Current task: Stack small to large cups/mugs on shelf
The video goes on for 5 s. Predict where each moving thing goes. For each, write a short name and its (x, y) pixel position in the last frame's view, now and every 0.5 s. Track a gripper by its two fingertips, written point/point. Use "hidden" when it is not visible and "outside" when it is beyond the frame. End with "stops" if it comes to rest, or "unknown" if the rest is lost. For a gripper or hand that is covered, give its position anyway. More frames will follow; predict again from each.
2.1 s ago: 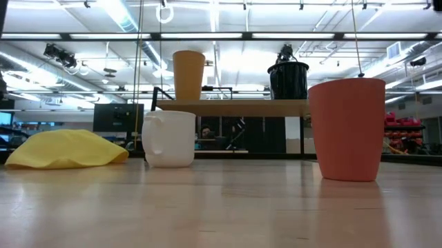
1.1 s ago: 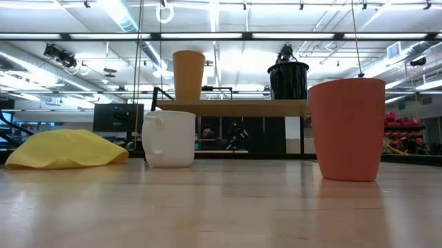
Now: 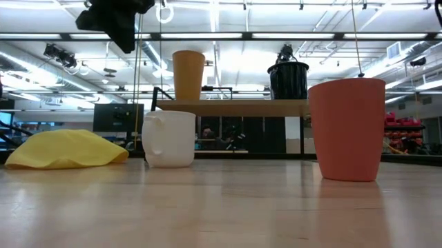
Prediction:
white mug: (168, 139) (168, 139) (168, 139) (168, 139) (169, 139) (170, 139) (171, 139) (173, 139) (180, 126) (207, 73) (227, 53)
left gripper: (132, 51)/(127, 53) (129, 82)/(124, 83) (142, 92)/(137, 96) (144, 96)/(137, 105) (146, 101)/(138, 113) (154, 109)/(146, 120) (166, 113)/(153, 124) (175, 117)/(162, 126) (183, 106)/(177, 111) (208, 48)/(204, 54) (235, 27)/(228, 33)

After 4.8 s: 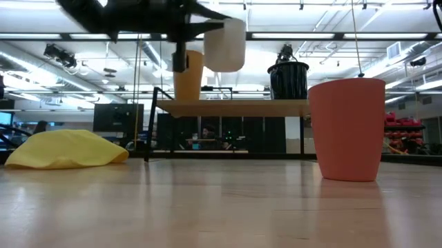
white mug: (224, 45) (231, 63) (236, 75) (235, 68) (232, 69) (235, 75) (235, 80) stops
left gripper: (231, 19)/(224, 25) (240, 39)/(234, 45) (247, 54)/(243, 58) (250, 48)/(246, 53) (250, 51)/(247, 55) (253, 55)/(250, 59) (252, 61)/(249, 64) (251, 65)/(248, 68) (251, 64)/(249, 71) (252, 62)/(249, 74) (254, 59)/(250, 73)

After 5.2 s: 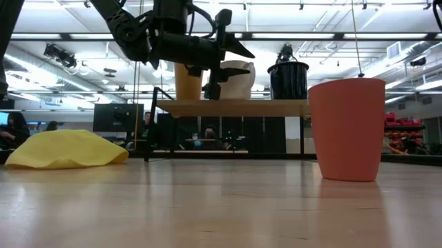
left gripper: (255, 57)/(250, 72) (253, 59)/(250, 73) (253, 59)/(248, 74) (250, 59)/(246, 73) (242, 56)/(238, 69) (235, 40)/(229, 56) (213, 13)/(207, 27) (176, 2)/(175, 10) (163, 14)/(162, 18) (160, 17)/(159, 20) (157, 4)/(154, 25)
right gripper: outside outside outside outside outside outside outside outside (356, 5)/(363, 14) (369, 17)/(376, 25) (358, 47)/(363, 56)

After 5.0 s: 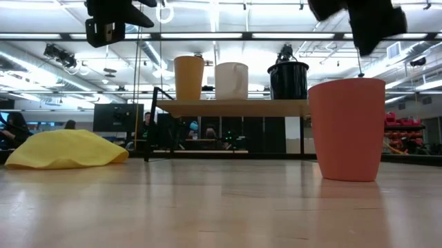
red plastic cup: (347, 129) (347, 129) (347, 129) (347, 129) (345, 128) (339, 106) (330, 31) (294, 14) (293, 29) (290, 54) (283, 71)
left gripper: (157, 4)/(154, 25) (155, 8)/(153, 28) (155, 8)/(153, 27) (155, 8)/(153, 27) (155, 10)/(153, 26) (156, 11)/(154, 27) (158, 13)/(156, 28) (159, 13)/(157, 28) (160, 15)/(158, 28) (161, 26)/(158, 37) (152, 57)/(148, 62)
right gripper: (358, 47)/(363, 56) (360, 87)/(365, 94) (357, 93)/(362, 99) (353, 99)/(358, 103) (353, 99)/(356, 102) (350, 77)/(354, 81) (345, 9)/(348, 12) (309, 4)/(313, 5) (307, 16)/(310, 19) (303, 39)/(306, 42) (294, 55)/(298, 58)

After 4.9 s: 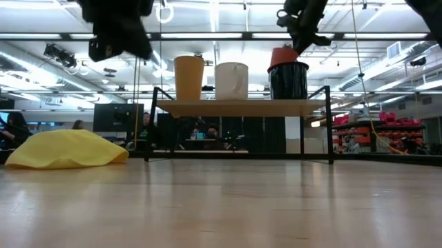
red plastic cup: (283, 70) (284, 75) (284, 79) (285, 80) (287, 81) (287, 81) (287, 81) hidden hidden hidden hidden
left gripper: (152, 54)/(148, 59) (152, 69)/(147, 74) (152, 75)/(147, 80) (153, 75)/(148, 80) (153, 75)/(148, 80) (153, 75)/(148, 80) (157, 72)/(152, 76) (158, 71)/(153, 76) (158, 71)/(154, 76) (160, 70)/(155, 74) (164, 60)/(160, 64)
right gripper: (294, 54)/(298, 56) (294, 60)/(297, 62) (294, 64)/(297, 66) (294, 67)/(298, 68) (296, 68)/(300, 70) (294, 68)/(305, 70) (293, 68)/(305, 70) (293, 68)/(305, 70) (300, 32)/(305, 36) outside outside

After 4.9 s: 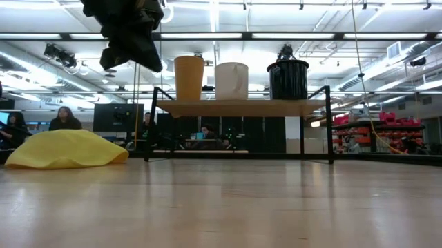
left gripper: (162, 68)/(158, 72) (168, 30)/(166, 33) (173, 0)/(172, 2) outside outside (104, 0)/(103, 0) (109, 0)/(107, 3) (114, 12)/(113, 16) (118, 40)/(117, 44) (119, 59)/(119, 63) (119, 59)/(119, 63)
right gripper: outside outside outside outside outside outside (378, 0)/(378, 0) (369, 2)/(364, 6) (356, 26)/(350, 34) (349, 50)/(345, 58) (349, 50)/(344, 58)

